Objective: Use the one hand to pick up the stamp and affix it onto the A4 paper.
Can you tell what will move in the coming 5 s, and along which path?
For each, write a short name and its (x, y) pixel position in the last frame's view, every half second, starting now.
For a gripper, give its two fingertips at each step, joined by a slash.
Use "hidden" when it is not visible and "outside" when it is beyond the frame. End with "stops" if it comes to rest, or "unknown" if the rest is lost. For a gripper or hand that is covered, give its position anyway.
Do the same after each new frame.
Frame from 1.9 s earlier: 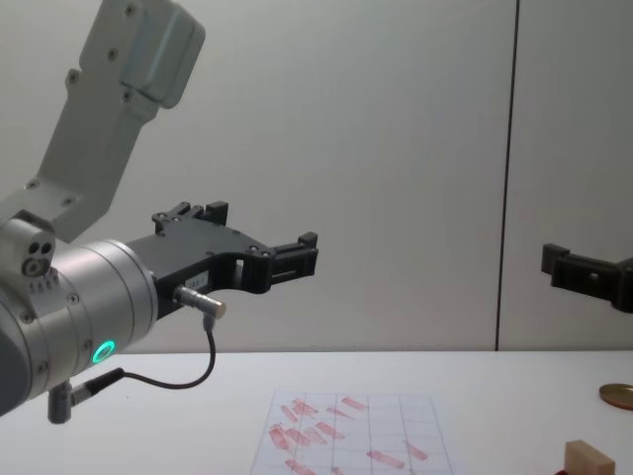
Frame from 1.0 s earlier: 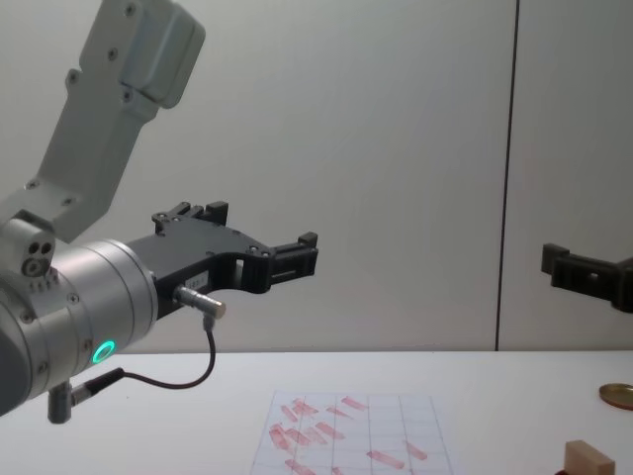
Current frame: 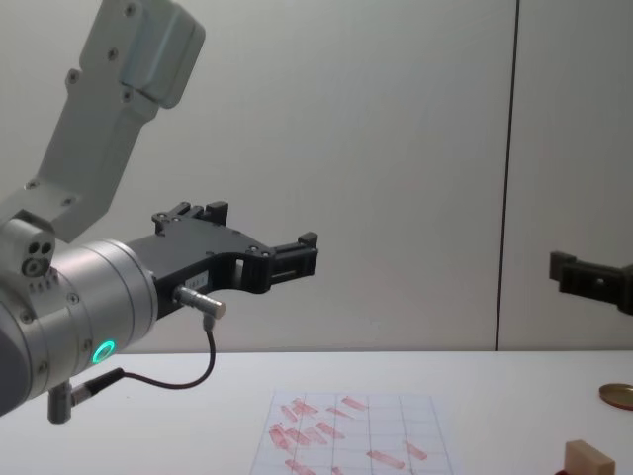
wooden stamp: (590, 465) (590, 465) (590, 465) (590, 465) (590, 465) (590, 465) (591, 466) (591, 466) (586, 445) (553, 395) (479, 382)
robot's right gripper: (553, 267)/outside (582, 306)/outside (600, 358)/outside (593, 414)/outside (572, 435)/outside (569, 452)/(618, 445) (583, 464)/(601, 461) (583, 470)/(600, 467) (585, 463)/(602, 460) (552, 382)/(569, 378) (471, 369)/(487, 365)

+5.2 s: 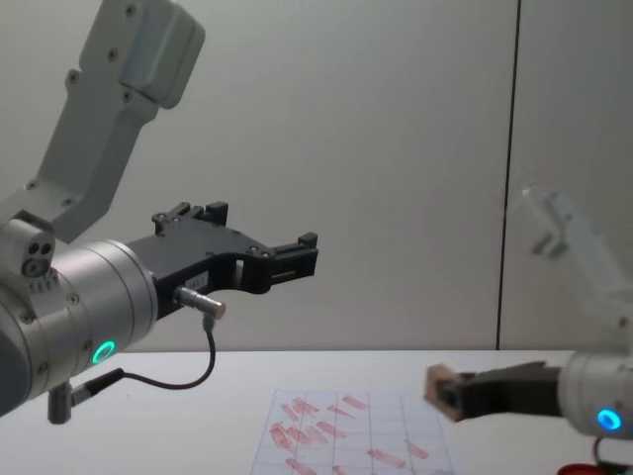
wooden stamp: (444, 392) (397, 440) (396, 469) (391, 473) hidden hidden (388, 399) (430, 346) (509, 363) (573, 405) (588, 439)
robot's right gripper: (438, 390)/(453, 385) (390, 438)/(405, 431) (389, 473)/(404, 467) outside outside outside (378, 394)/(393, 388) (417, 335)/(433, 330) (506, 363)/(523, 359) (573, 406)/(591, 403) (583, 445)/(601, 441)

